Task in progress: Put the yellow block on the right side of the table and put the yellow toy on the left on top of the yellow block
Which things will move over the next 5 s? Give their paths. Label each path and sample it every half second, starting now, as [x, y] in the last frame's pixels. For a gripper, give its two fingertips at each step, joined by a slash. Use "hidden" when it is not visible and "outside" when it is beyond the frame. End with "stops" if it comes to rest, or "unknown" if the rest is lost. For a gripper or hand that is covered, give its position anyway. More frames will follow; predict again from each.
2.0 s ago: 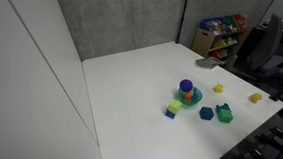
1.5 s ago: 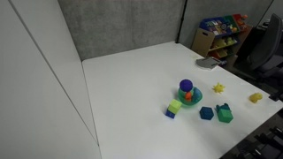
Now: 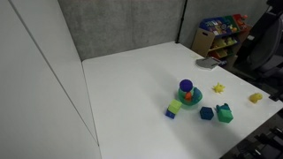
yellow-green block: [175, 106] [175, 106] [175, 106] [175, 106] [175, 106] [175, 106] [175, 107] [174, 105] [174, 94] [183, 80] [198, 69]
gripper: [254, 41]/[246, 46] [222, 58]/[215, 66] [203, 77]/[196, 86] [196, 84]/[189, 93] [194, 89]/[188, 98] [185, 95]/[180, 105] [179, 98]/[174, 109] [176, 102]/[173, 108] [174, 91]/[171, 97] [183, 75]/[179, 79] [200, 65]/[195, 68]

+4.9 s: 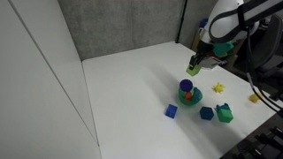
yellow-green block: [194, 69] [207, 70] [212, 77] [208, 83] [201, 85] stops
gripper: [195, 67]/[191, 70] [210, 67]/[205, 69] [215, 76]/[210, 77] [215, 79]/[208, 81] [219, 76]/[210, 78] [227, 78]/[218, 80] [232, 81]/[222, 83] [229, 84]/[220, 87] [223, 84]/[215, 87] [221, 84]/[213, 88] [219, 85]/[215, 87]

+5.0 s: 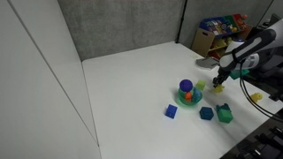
yellow spiky toy: [218, 88] [215, 84] [210, 76] [208, 78] [207, 78] [205, 77] [204, 79] stops
gripper: [219, 85]/[215, 87] [215, 82]/[212, 83] [210, 74]/[208, 75] [207, 76]/[206, 77] [207, 75]/[205, 76] [205, 75]/[204, 76] [204, 77]/[203, 77] [204, 77]/[202, 78] [206, 74]/[199, 77] [208, 68]/[200, 72] [218, 66]/[210, 70]

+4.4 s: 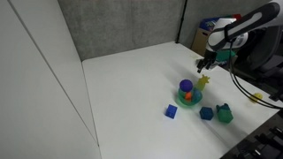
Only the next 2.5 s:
gripper: [207, 69]/[199, 73] [216, 66]/[207, 70] [233, 71]/[224, 77] [253, 69]/[243, 74] [278, 50]/[265, 56] outside/[277, 42]

